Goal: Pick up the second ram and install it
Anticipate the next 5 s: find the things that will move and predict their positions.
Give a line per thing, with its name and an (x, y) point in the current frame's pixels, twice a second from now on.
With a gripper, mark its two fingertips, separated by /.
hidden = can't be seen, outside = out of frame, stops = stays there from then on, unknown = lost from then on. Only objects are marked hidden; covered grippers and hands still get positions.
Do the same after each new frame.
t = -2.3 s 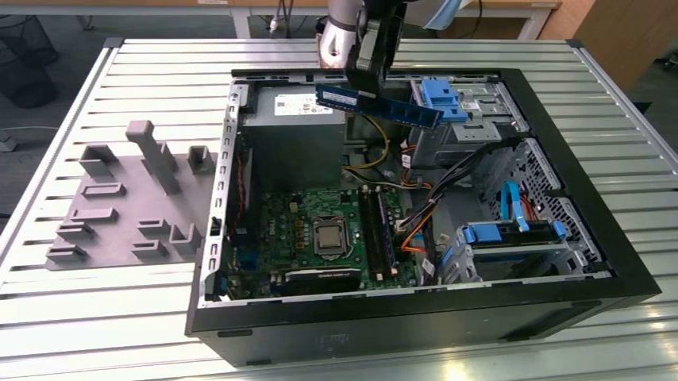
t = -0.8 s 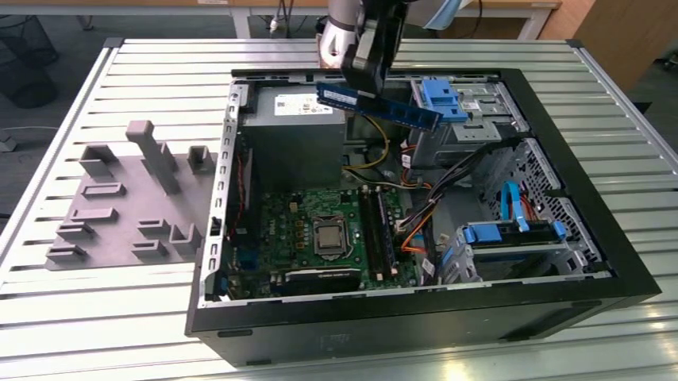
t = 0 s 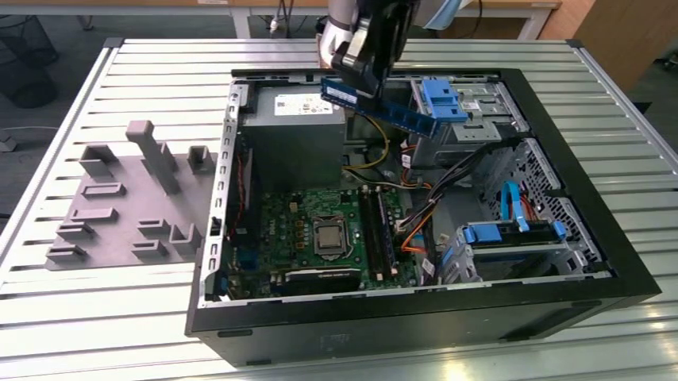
blue RAM stick: (378, 109) (378, 110) (378, 111) (377, 112) (377, 113) (377, 116) (377, 117) (377, 119) (376, 121) (376, 124) (375, 126)

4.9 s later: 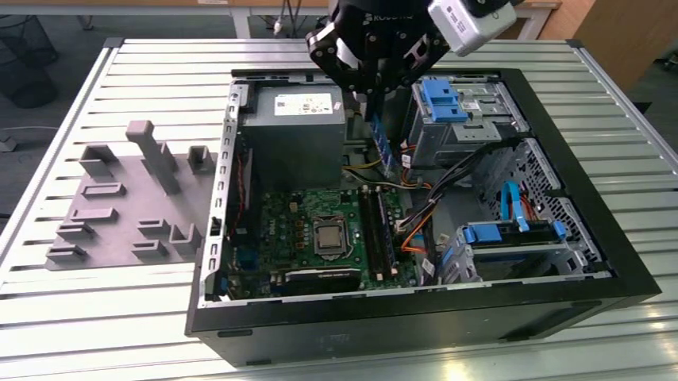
blue RAM stick: (375, 126) (375, 127) (375, 128) (375, 128) (375, 130) (375, 134) (377, 140) (379, 148) (378, 151) (378, 156) (377, 159)
gripper: (371, 130)/(368, 131) (371, 132)/(368, 132) (371, 132)/(367, 132) (371, 132)/(367, 132) (371, 133)/(367, 133) (371, 138)/(367, 138) (375, 144)/(371, 144) (375, 149)/(372, 149) (375, 154)/(371, 154) (374, 159)/(371, 159) (374, 162)/(371, 163)

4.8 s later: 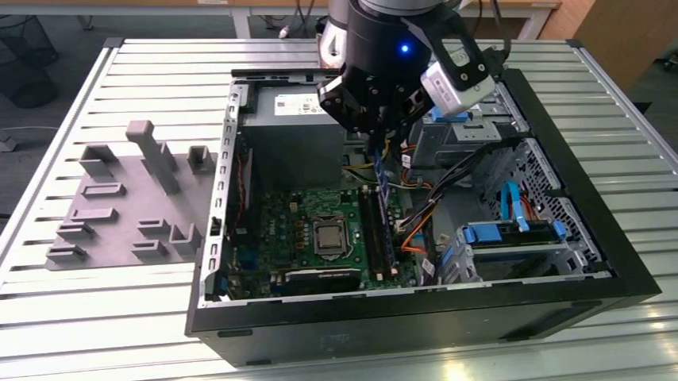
blue RAM stick: (377, 159) (377, 160) (377, 162) (377, 163) (377, 165) (377, 171) (376, 175) (376, 176) (376, 176) (376, 178) (375, 184)
gripper: (374, 162)/(371, 162) (374, 162)/(371, 163) (374, 163)/(370, 164) (374, 164)/(370, 164) (373, 166)/(370, 166) (373, 171)/(369, 172) (372, 176)/(369, 176) (372, 177)/(369, 177) (372, 177)/(369, 177) (372, 177)/(369, 178) (371, 182)/(368, 183)

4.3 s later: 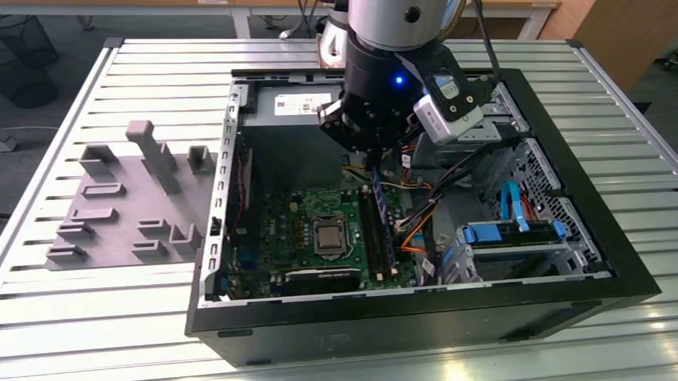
blue RAM stick: (376, 176) (375, 181) (375, 187) (374, 193) (374, 195) (374, 196) (375, 197) (375, 199) (375, 202) (376, 205) (376, 207)
gripper: (372, 177)/(369, 177) (372, 180)/(368, 181) (371, 185)/(368, 186) (371, 191)/(368, 192) (370, 195)/(367, 196) (370, 195)/(367, 196) (371, 196)/(368, 196) (372, 198)/(369, 199) (371, 200)/(368, 200) (374, 203)/(371, 203) (373, 206)/(370, 206)

